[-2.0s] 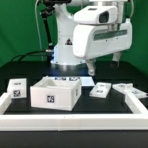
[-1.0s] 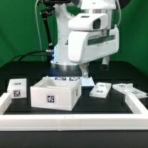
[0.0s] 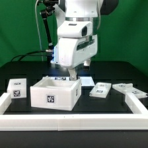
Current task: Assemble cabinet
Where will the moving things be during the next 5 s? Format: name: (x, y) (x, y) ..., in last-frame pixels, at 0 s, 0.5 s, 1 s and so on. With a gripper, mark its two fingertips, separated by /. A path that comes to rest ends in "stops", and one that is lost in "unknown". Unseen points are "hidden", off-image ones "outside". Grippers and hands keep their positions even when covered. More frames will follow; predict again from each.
white cabinet body: (57, 93) (57, 93) (57, 93) (57, 93) (57, 93) (57, 93) (56, 92) (56, 92) (60, 95) (64, 97) (81, 99)
gripper: (75, 80)/(85, 72) (73, 80)/(82, 72) (68, 80)/(76, 73) (66, 86)/(74, 78) (67, 91)/(75, 82) (69, 89)/(73, 85) (71, 87)/(71, 87) (71, 87)/(71, 87) (77, 91)/(77, 90) (77, 91)/(77, 91) (90, 92)/(90, 92)

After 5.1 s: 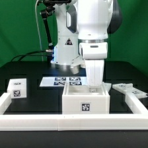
white cabinet body: (86, 99) (84, 99) (97, 99) (104, 100) (109, 102) (110, 102) stops
gripper: (93, 93)/(92, 92) (92, 93)/(92, 92) (102, 93)/(102, 93) (114, 94)/(113, 94) (116, 96)/(115, 95) (115, 94)/(115, 92) (111, 82)/(110, 77) (111, 78)/(110, 73) (119, 79)/(110, 75) (128, 80)/(118, 76) (135, 81)/(123, 77)

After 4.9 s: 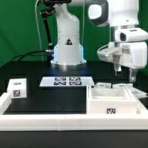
white cabinet door with handle: (130, 90) (130, 90) (130, 90) (129, 90) (127, 86) (123, 81) (117, 79) (116, 79) (115, 79) stops
gripper: (133, 81)/(121, 77) (135, 87)/(123, 81) (134, 90)/(122, 83) (128, 89)/(125, 87) (127, 88)/(126, 87) (122, 79)/(121, 79) (115, 77)/(114, 77) (114, 77)/(113, 77) (113, 78)/(113, 77) (113, 78)/(113, 77) (114, 78)/(114, 77)

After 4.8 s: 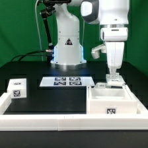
white cabinet door with handle: (115, 79) (115, 80) (115, 82) (115, 81) (116, 81) (115, 82) (116, 84) (116, 85) (116, 86) (117, 89) (118, 91)
gripper: (113, 78)/(113, 77) (114, 78)/(114, 78) (113, 80)/(113, 79) (113, 79)/(113, 79) (114, 79)/(114, 79) (113, 81)/(113, 80) (114, 82)/(113, 81) (114, 84)/(114, 83) (114, 84)/(114, 84) (115, 86)/(115, 85) (116, 89)/(115, 88)

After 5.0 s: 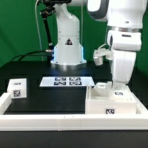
gripper: (116, 89)/(115, 88) (116, 91)/(116, 90) (117, 92)/(117, 91) (117, 91)/(116, 88) (109, 73)/(109, 67) (103, 70)/(105, 63) (100, 73)/(103, 66) (97, 76)/(101, 69) (99, 84)/(102, 76) (99, 89)/(102, 80) (100, 86)/(101, 84)

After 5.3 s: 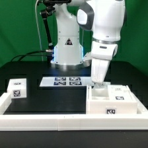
white cabinet body: (110, 102) (110, 102) (110, 102) (110, 102) (110, 102) (111, 103) (112, 103) (113, 103) stops
white cabinet door with handle: (119, 94) (119, 94) (119, 94) (119, 94) (119, 94) (119, 94) (120, 94) (122, 94) stops
white cabinet door with handle: (100, 89) (99, 84) (99, 80) (98, 80) (99, 80) (99, 80) (98, 81) (98, 82) (99, 83) (99, 86) (99, 86)
gripper: (100, 85)/(100, 85) (100, 85)/(100, 84) (98, 76)/(98, 75) (97, 75)/(97, 75) (97, 76)/(97, 75) (97, 76)/(97, 75) (97, 76)/(97, 75) (96, 78)/(96, 77) (96, 78)/(96, 78) (96, 81)/(96, 80) (96, 81)/(96, 80)

